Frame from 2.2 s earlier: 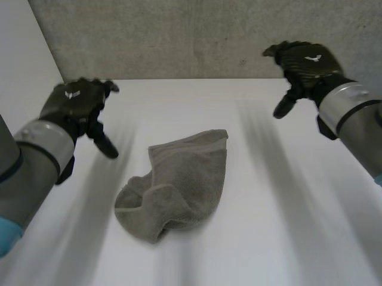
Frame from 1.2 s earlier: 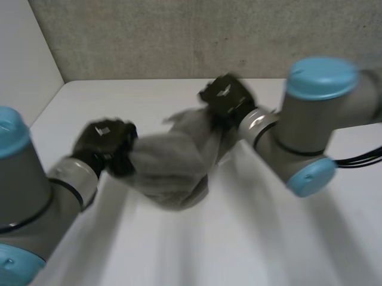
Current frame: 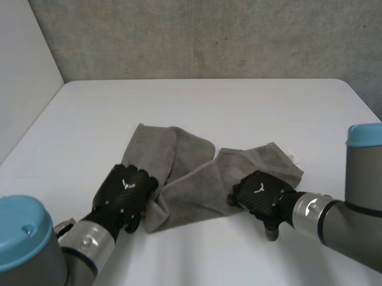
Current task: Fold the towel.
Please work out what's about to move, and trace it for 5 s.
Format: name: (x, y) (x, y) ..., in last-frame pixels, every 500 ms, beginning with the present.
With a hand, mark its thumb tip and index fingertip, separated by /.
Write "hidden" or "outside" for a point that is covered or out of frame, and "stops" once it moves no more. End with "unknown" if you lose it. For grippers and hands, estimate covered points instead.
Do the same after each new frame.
grey towel: (203, 178) (199, 178) (194, 178) (193, 179) (199, 181) (198, 172) (208, 144) (194, 158) (193, 158) (192, 158) (207, 144)
left robot hand: (131, 229)/(154, 186) (126, 224)/(146, 184) (121, 219)/(138, 183) (117, 216)/(131, 182) (116, 218)/(131, 183) (108, 195)/(123, 155) (107, 118)/(117, 77) (141, 213)/(159, 157) (170, 243)/(195, 195) (182, 230)/(200, 202) (144, 166)/(157, 141)
right robot hand: (272, 238)/(230, 201) (273, 219)/(236, 187) (275, 200)/(242, 172) (279, 182)/(249, 153) (280, 174)/(249, 131) (239, 164)/(222, 154) (254, 83)/(240, 64) (256, 148)/(240, 123) (261, 155)/(244, 129) (258, 160)/(242, 134) (297, 122)/(282, 100)

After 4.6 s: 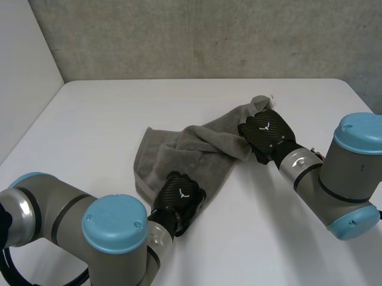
grey towel: (192, 158) (209, 142) (225, 134) (216, 89) (201, 92) (197, 140) (197, 144) (197, 145) (199, 144) (200, 142) (197, 133)
left robot hand: (182, 231)/(201, 203) (137, 154)/(149, 130) (92, 92)/(97, 72) outside (87, 131)/(89, 118) (78, 141)/(79, 128) (71, 149)/(72, 136) (70, 150)/(71, 138) (69, 149)/(71, 137) (69, 148)/(70, 135) (65, 141)/(67, 129)
right robot hand: (258, 160)/(242, 134) (305, 115)/(289, 94) (341, 86)/(324, 67) outside (278, 169)/(255, 142) (283, 181)/(258, 152) (286, 192)/(266, 164) (287, 197)/(274, 171) (293, 196)/(283, 174) (300, 189)/(293, 172) (311, 155)/(304, 142)

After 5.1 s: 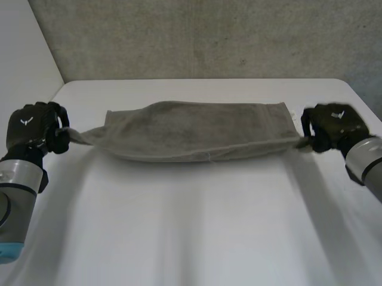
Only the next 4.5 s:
grey towel: (197, 131) (206, 150) (206, 150) (206, 150) (206, 150) (207, 147) (206, 149) (207, 152) (210, 154) (212, 156)
left robot hand: (64, 139)/(66, 127) (75, 145)/(76, 132) (75, 146)/(76, 133) (75, 147)/(77, 134) (76, 147)/(78, 135) (76, 147)/(78, 135) (73, 145)/(75, 133) (75, 141)/(78, 129) (87, 136)/(89, 124) (97, 132)/(98, 120)
right robot hand: (314, 147)/(307, 135) (307, 184)/(292, 160) (301, 204)/(285, 175) (304, 201)/(288, 172) (306, 197)/(291, 169) (312, 181)/(299, 163) (323, 172)/(310, 157) (327, 163)/(316, 150) (320, 152)/(309, 140) (314, 144)/(304, 133)

